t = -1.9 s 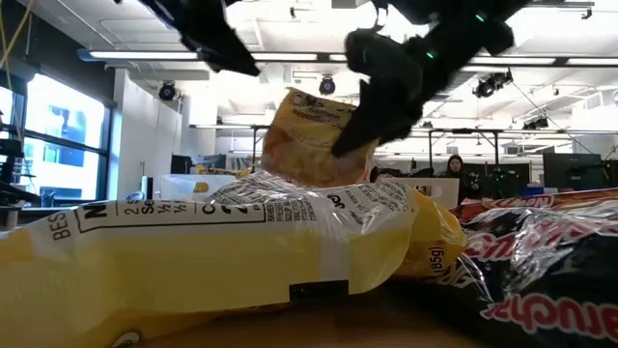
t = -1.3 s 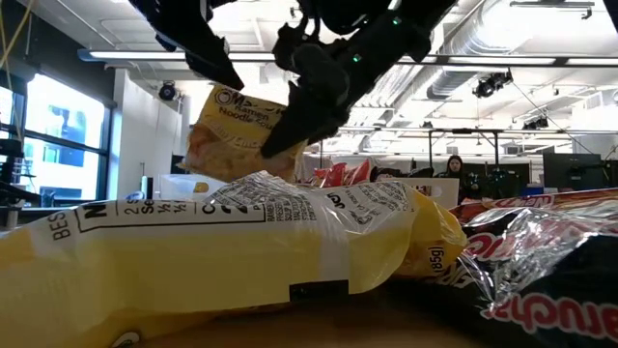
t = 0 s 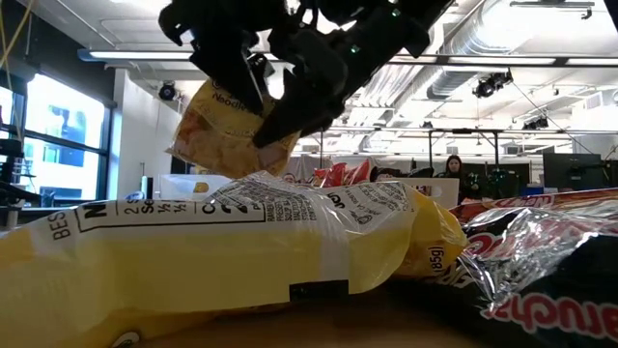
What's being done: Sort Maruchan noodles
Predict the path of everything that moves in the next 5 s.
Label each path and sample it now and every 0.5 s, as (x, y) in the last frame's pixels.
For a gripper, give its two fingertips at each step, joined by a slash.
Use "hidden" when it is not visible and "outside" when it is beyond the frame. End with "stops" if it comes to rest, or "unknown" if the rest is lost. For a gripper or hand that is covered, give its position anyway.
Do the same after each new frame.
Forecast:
yellow creamy chicken ramen packet: (235, 130) (236, 131) (237, 136) (238, 138) (235, 134) (229, 125) (225, 114) (221, 113) (222, 149) (223, 180) (223, 187)
robot's left gripper: (271, 120)/(258, 112) (260, 121)/(252, 118) (251, 125)/(234, 118) (251, 125)/(237, 121) (246, 124)/(239, 123) (242, 105)/(236, 103) (232, 81)/(226, 79) (223, 100)/(220, 100) (225, 139)/(222, 140) (227, 167)/(224, 168) (225, 170)/(221, 172)
robot's right gripper: (258, 142)/(260, 145) (259, 144)/(262, 147) (260, 145)/(263, 148) (260, 144)/(262, 148) (259, 144)/(262, 147) (272, 100)/(278, 106) (320, 142)/(319, 142) (330, 166)/(330, 166) stops

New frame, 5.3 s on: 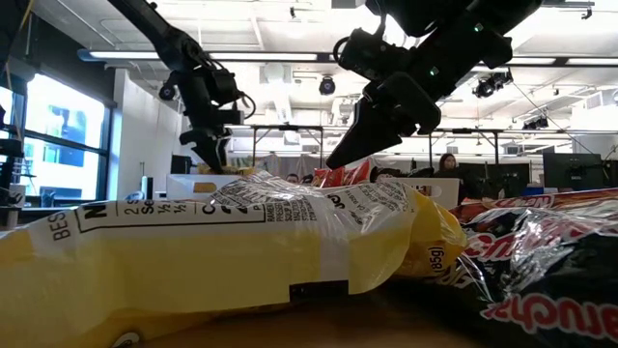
yellow creamy chicken ramen packet: (212, 257) (212, 257) (212, 257) (212, 257) (212, 257) (212, 257) (212, 257) (212, 257) (188, 245) (149, 232) (157, 231)
black spicy beef Fire Noodle packet: (547, 269) (547, 269) (547, 269) (547, 269) (547, 269) (547, 269) (547, 269) (545, 265) (471, 232) (379, 191) (367, 164)
robot's left gripper: (223, 171)/(219, 173) (221, 163)/(217, 166) (230, 109)/(228, 108) (242, 109)/(239, 107) (238, 105)/(236, 103) (229, 111)/(227, 109) (228, 112)/(225, 110) (231, 114)/(229, 112) (235, 118)/(229, 109) (239, 138)/(229, 116) (291, 173)/(283, 151)
robot's right gripper: (329, 165)/(329, 165) (330, 166)/(330, 166) (324, 146)/(324, 146) (366, 108)/(366, 108) (393, 120)/(393, 120) (445, 155)/(420, 184) (445, 217)/(400, 264) (416, 237)/(413, 241) (356, 153)/(356, 153) (351, 136)/(351, 136) (359, 93)/(359, 93)

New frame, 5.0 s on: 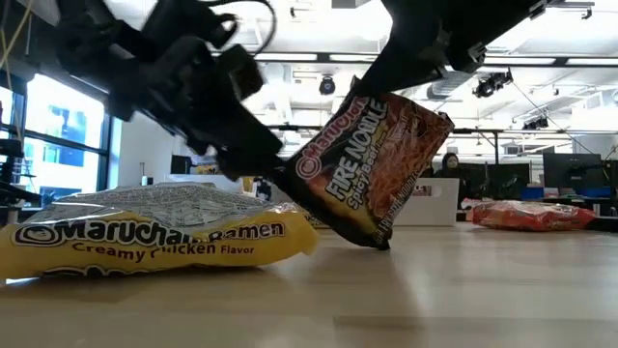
yellow creamy chicken ramen packet: (157, 231) (157, 231) (150, 231) (137, 230) (150, 230) (185, 229) (192, 228) stops
black spicy beef Fire Noodle packet: (367, 164) (379, 223) (381, 224) (392, 225) (406, 219) (411, 204) (411, 197) (409, 194) (401, 193) (400, 175) (401, 131)
robot's left gripper: (291, 173)/(283, 151) (301, 191)/(295, 182) (310, 202)/(306, 196) (332, 235)/(329, 240) (343, 204)/(343, 204) (344, 160)/(344, 160) (347, 150)/(347, 150) (347, 147)/(347, 147) (343, 145)/(343, 146) (298, 131)/(297, 134) (248, 114)/(247, 113)
robot's right gripper: (359, 93)/(359, 93) (358, 86)/(358, 86) (350, 103)/(350, 103) (359, 112)/(359, 112) (417, 147)/(417, 147) (414, 126)/(405, 133) (400, 126)/(385, 149) (411, 168)/(395, 196) (398, 175)/(394, 188) (394, 150)/(390, 161) (401, 113)/(399, 115)

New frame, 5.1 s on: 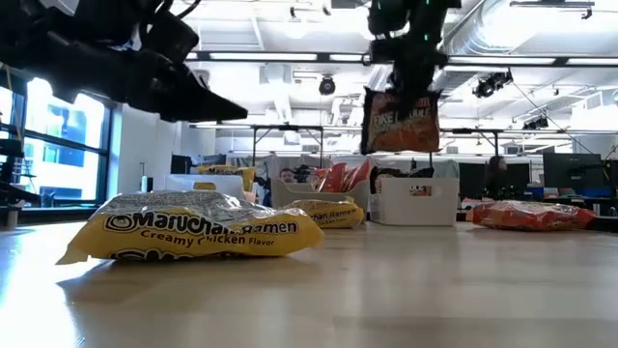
black spicy beef Fire Noodle packet: (402, 123) (404, 167) (402, 184) (402, 175) (403, 182) (402, 189) stops
robot's left gripper: (247, 115)/(247, 115) (247, 131)/(246, 131) (246, 135)/(246, 134) stops
robot's right gripper: (401, 120)/(399, 121) (401, 166)/(398, 166) (403, 180)/(400, 179) (405, 169)/(403, 169) (407, 179)/(404, 179) (406, 190)/(403, 190) (407, 187)/(402, 185) (418, 163)/(418, 164) (415, 164)/(415, 164) (418, 166)/(418, 166) (421, 168)/(421, 168)

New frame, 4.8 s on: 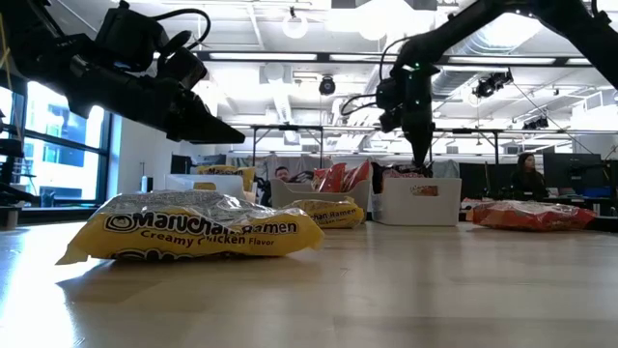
yellow creamy chicken ramen packet: (321, 214) (321, 214) (321, 214) (321, 214) (321, 214) (321, 214) (321, 214) (319, 212) (322, 213) (330, 215) (345, 217)
robot's left gripper: (245, 139)/(244, 139) (244, 142)/(243, 142) (243, 144)/(242, 143) (243, 144)/(243, 143) (243, 144)/(243, 143) (240, 146)/(239, 145) (248, 153)/(248, 151) (286, 195)/(289, 195) (289, 218)/(292, 222) (295, 219)/(295, 219) (293, 195)/(292, 196)
robot's right gripper: (420, 167)/(420, 167) (419, 163)/(419, 163) (420, 161)/(420, 161) (427, 184)/(427, 184) (410, 152)/(410, 153) (391, 132)/(391, 132) (378, 127)/(378, 127) (382, 135)/(382, 135) (381, 132)/(381, 132) (382, 131)/(382, 132) (389, 137)/(390, 144)

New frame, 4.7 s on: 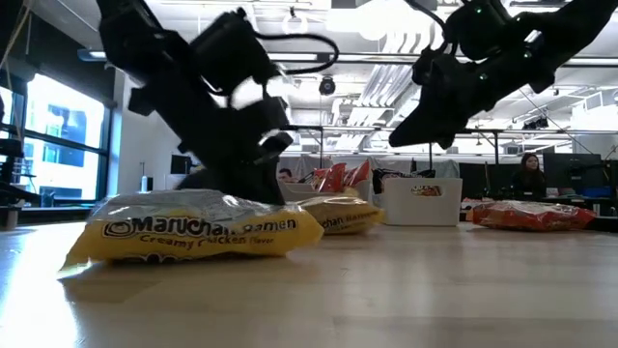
yellow creamy chicken ramen packet: (191, 228) (183, 230) (178, 231) stops
yellow creamy chicken ramen packet: (334, 216) (352, 217) (362, 218) (357, 218) (335, 214) (304, 196) (284, 181) (284, 179) (271, 176) (240, 136) (223, 130)
robot's left gripper: (289, 228)/(289, 228) (296, 153)/(295, 153) (297, 176)/(296, 170) (302, 171)/(302, 163) (304, 155)/(302, 145) (305, 146)/(299, 134) (284, 158)/(275, 144) (284, 163)/(274, 152) (277, 170)/(273, 167) (239, 118)/(235, 118) (214, 125)/(211, 127)
robot's right gripper: (389, 140)/(389, 143) (388, 135)/(390, 144) (413, 161)/(431, 183) (376, 199)/(404, 232) (366, 199)/(369, 203) (322, 161)/(322, 161) (300, 141)/(300, 141) (297, 135)/(297, 135) (296, 129)/(297, 130) (297, 125)/(302, 128) (300, 130)/(303, 131)

